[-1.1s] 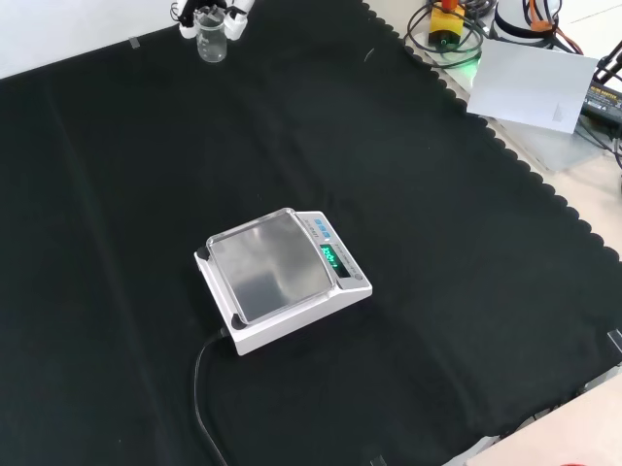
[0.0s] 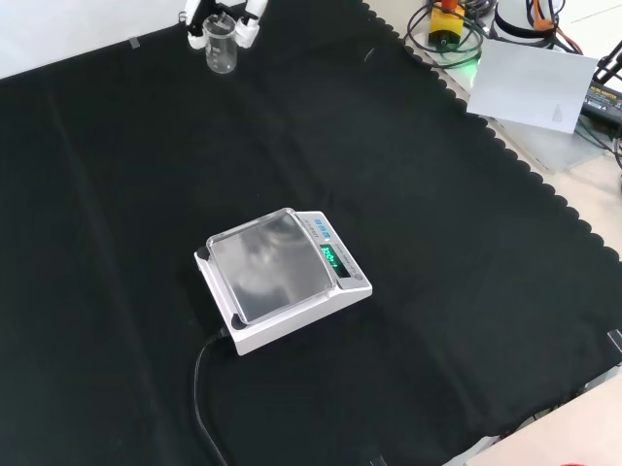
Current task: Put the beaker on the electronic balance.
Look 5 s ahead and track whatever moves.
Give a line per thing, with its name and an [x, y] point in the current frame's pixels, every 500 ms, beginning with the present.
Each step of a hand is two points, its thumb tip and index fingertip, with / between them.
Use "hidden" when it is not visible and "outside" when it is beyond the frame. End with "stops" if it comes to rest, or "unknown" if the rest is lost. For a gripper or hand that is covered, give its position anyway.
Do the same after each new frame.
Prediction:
clear glass beaker: [221, 44] [230, 73] [239, 108] [249, 147] [259, 173] [264, 196] [268, 218] [271, 235] [271, 241] [274, 240] [279, 238]
white five-fingered robot hand: [241, 42]/[200, 44] [250, 69]/[209, 75] [259, 103]/[218, 113] [271, 139]/[229, 154] [280, 164]/[239, 183] [284, 187]/[244, 207] [288, 210]/[250, 232] [291, 226]/[253, 249] [291, 232]/[253, 255] [294, 233]/[255, 256] [303, 233]/[251, 258]

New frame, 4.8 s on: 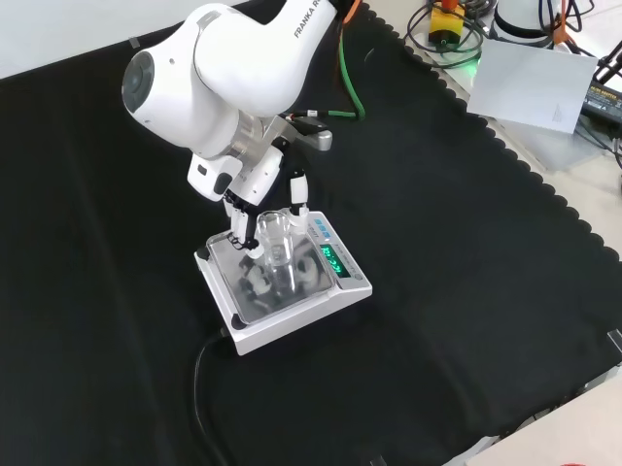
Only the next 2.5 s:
white five-fingered robot hand: [297, 232]/[258, 253] [313, 235]/[240, 264] [327, 230]/[237, 265] [325, 214]/[242, 246] [313, 184]/[254, 205] [302, 141]/[275, 148]

